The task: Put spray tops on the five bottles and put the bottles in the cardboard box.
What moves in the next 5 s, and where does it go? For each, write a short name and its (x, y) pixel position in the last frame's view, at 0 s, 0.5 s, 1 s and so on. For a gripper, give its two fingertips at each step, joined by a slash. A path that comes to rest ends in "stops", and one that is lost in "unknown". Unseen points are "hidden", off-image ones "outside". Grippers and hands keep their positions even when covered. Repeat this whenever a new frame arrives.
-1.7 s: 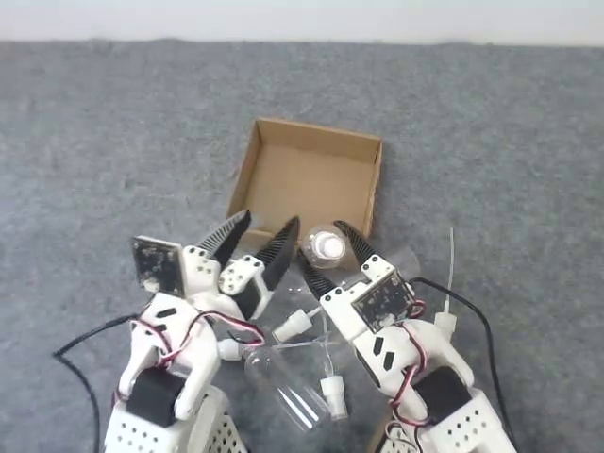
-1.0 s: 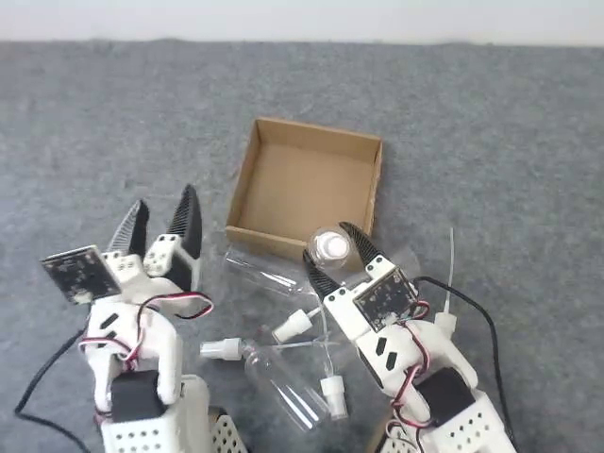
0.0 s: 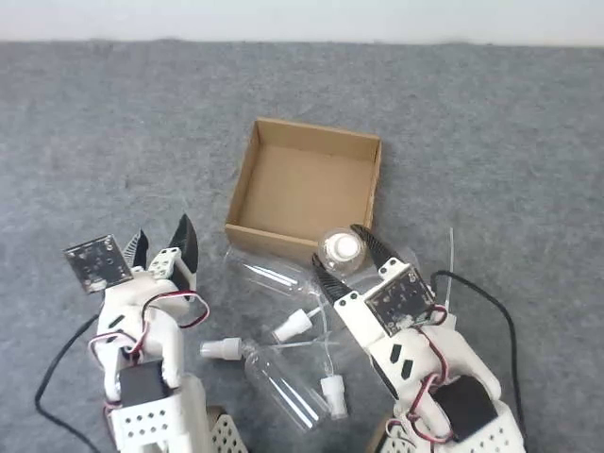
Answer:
clear bottle with spray top: (340, 251) (343, 239) (326, 207) (297, 171) (274, 142) (271, 121) (269, 125) (268, 132) (270, 133) (279, 131) (279, 132)
left gripper: (142, 229)/(185, 213) (142, 229)/(185, 213) (142, 229)/(185, 213) (142, 231)/(186, 215) (144, 235)/(187, 219) (145, 237)/(188, 221) stops
right gripper: (313, 253)/(351, 225) (313, 241)/(354, 211) (297, 211)/(337, 179) (272, 177)/(311, 148) (253, 149)/(291, 126) (248, 125)/(287, 109) (246, 127)/(285, 113) (246, 133)/(285, 119) (248, 130)/(288, 119) (255, 123)/(301, 111) (257, 121)/(307, 108)

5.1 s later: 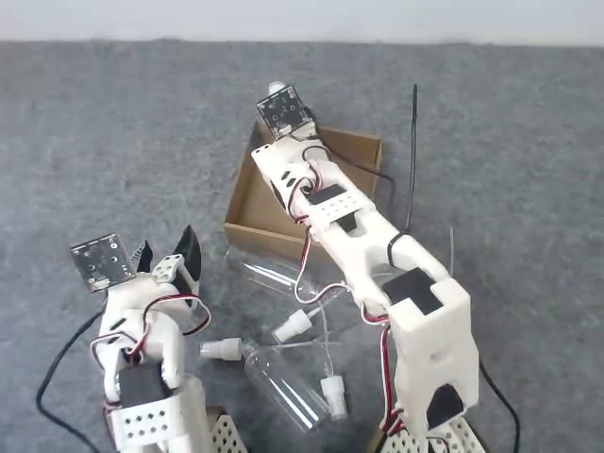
clear plastic bottle: (366, 335) (366, 335) (366, 335) (366, 335) (366, 335) (366, 335) (366, 335) (366, 335) (366, 335) (372, 340) (382, 347)
left gripper: (146, 241)/(190, 225) (146, 241)/(190, 225) (146, 241)/(190, 225) (146, 241)/(190, 225) (146, 241)/(190, 225) (145, 241)/(188, 225) (138, 242)/(182, 225) (133, 243)/(176, 226) stops
right gripper: (257, 121)/(308, 108) (262, 135)/(311, 120) (267, 148)/(315, 132) (272, 162)/(319, 143) (291, 191)/(338, 168) (305, 224)/(352, 197) (301, 277)/(347, 248) (294, 336)/(338, 305) (276, 391)/(317, 358) (271, 400)/(311, 367) (275, 399)/(315, 367)

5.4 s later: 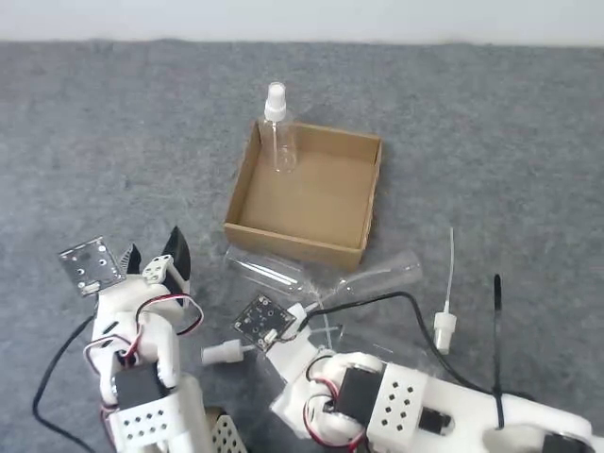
clear plastic bottle: (293, 381) hidden hidden hidden hidden hidden (305, 360) (304, 359) (295, 332) (297, 301) (326, 253)
white spray top with tube: (336, 379) (341, 377) (354, 372) (356, 371) (357, 370) (358, 370) hidden hidden hidden (359, 370) (359, 370)
right gripper: (277, 397)/(316, 366) (280, 389)/(320, 359) (282, 386)/(323, 357) (285, 381)/(326, 351) (284, 379)/(325, 350) (285, 374)/(324, 349) (286, 368)/(322, 346) (285, 365)/(320, 344) (264, 327)/(304, 310) (265, 288)/(311, 272) (304, 236)/(350, 226)

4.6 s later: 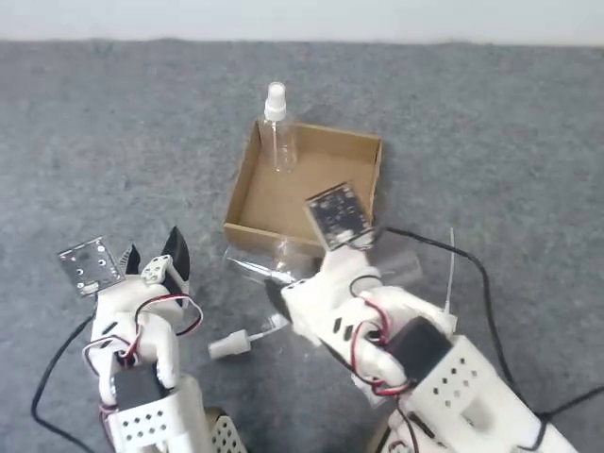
clear plastic bottle: (298, 295) (328, 251) (344, 242) (384, 227) (418, 217) (424, 211) (428, 208) stops
white spray top with tube: (246, 338) (246, 338) (246, 338) (246, 338) (246, 338) (246, 338) (246, 338) (246, 338) (246, 338) (235, 323) (219, 294)
left gripper: (132, 243)/(176, 226) (133, 243)/(176, 226) (133, 243)/(176, 226) (133, 245)/(177, 228) (140, 250)/(189, 241) (160, 257)/(211, 266) (174, 264)/(224, 289) (185, 285)/(231, 316) (207, 320)/(244, 345) (208, 317)/(231, 340) (186, 286)/(201, 292)
right gripper: (267, 280)/(314, 265) (306, 235)/(353, 224) (324, 226)/(373, 215) (370, 206)/(420, 204) (406, 190)/(455, 197) (415, 183)/(464, 192) (421, 179)/(469, 189) stops

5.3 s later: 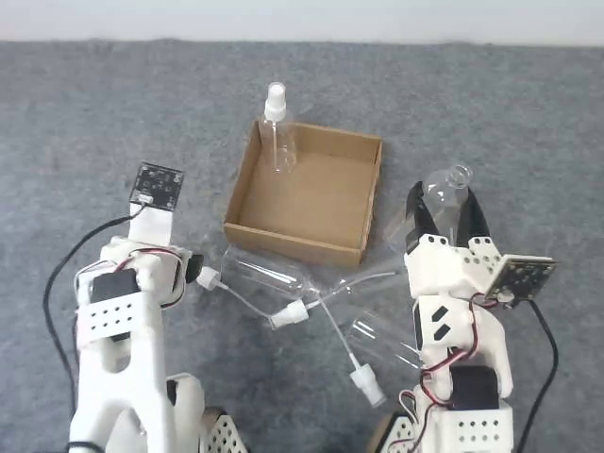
white spray top with tube: (219, 284) (219, 284) (219, 284) (219, 284) (219, 284) (225, 316) (234, 356) (238, 372) stops
left gripper: (185, 276)/(200, 260) (195, 281)/(225, 269) (200, 280)/(223, 251) (195, 280)/(213, 244) (190, 279)/(205, 250) (184, 276)/(198, 256) (177, 274)/(190, 262) (175, 270)/(191, 262) (182, 278)/(207, 278) (201, 305)/(233, 318) (220, 331)/(252, 347)

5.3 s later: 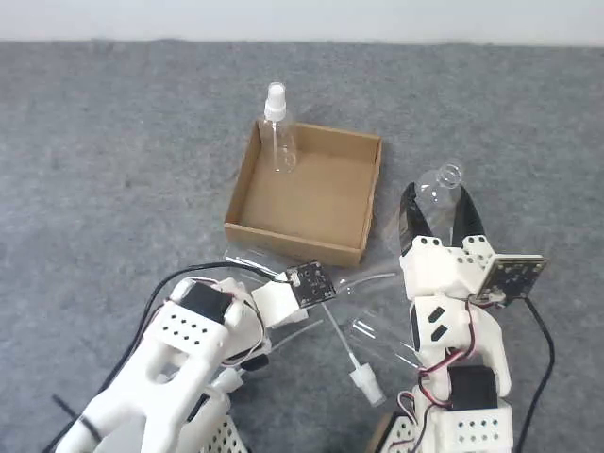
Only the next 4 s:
white spray top with tube: (241, 372) (237, 368) (235, 361) hidden hidden hidden hidden (74, 311) (74, 310)
left gripper: (231, 347)/(264, 365) (226, 351)/(251, 368) (225, 349)/(247, 365) (236, 341)/(257, 357) (207, 330)/(227, 344) (134, 318)/(153, 329) (75, 323)/(97, 331) (32, 349)/(62, 351) (5, 382)/(40, 375)

